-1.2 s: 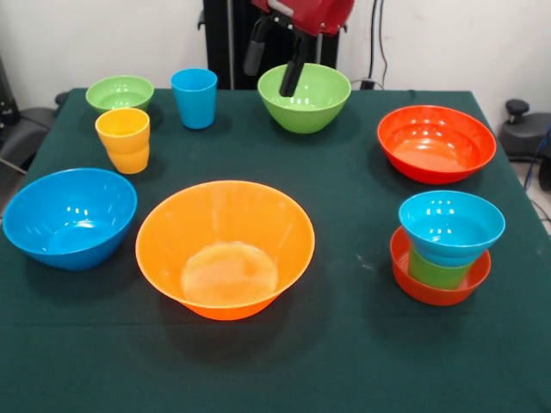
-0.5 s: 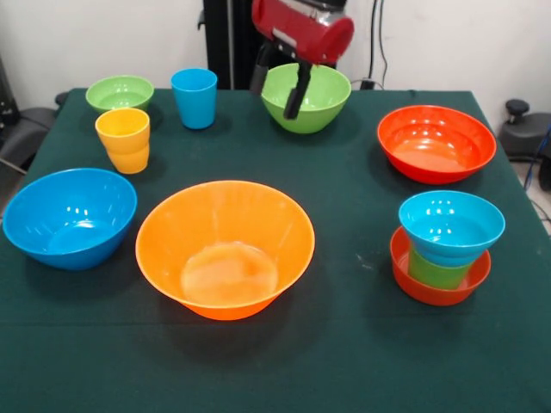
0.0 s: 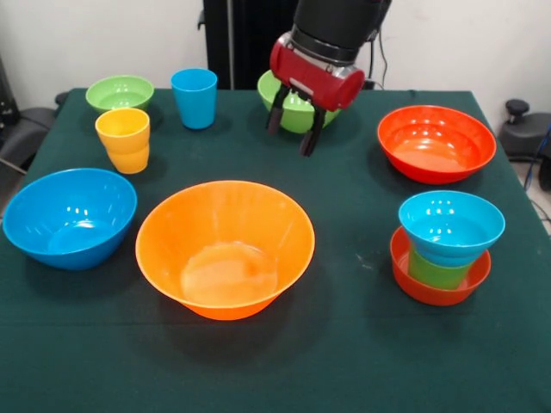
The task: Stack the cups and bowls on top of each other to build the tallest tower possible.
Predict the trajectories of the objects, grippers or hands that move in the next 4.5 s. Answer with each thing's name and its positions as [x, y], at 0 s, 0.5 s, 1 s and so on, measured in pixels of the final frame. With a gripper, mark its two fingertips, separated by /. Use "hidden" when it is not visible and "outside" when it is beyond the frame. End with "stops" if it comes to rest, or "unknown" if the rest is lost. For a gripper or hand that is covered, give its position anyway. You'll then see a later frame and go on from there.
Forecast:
gripper: [300, 152]/[276, 136] [316, 152]/[292, 136] [327, 127]/[303, 113] [330, 121]/[306, 107] [337, 139]/[313, 127] [342, 138]/[319, 126] [353, 119]/[330, 107] [354, 114]/[331, 103] [337, 129]/[317, 117] [332, 133]/[313, 120]

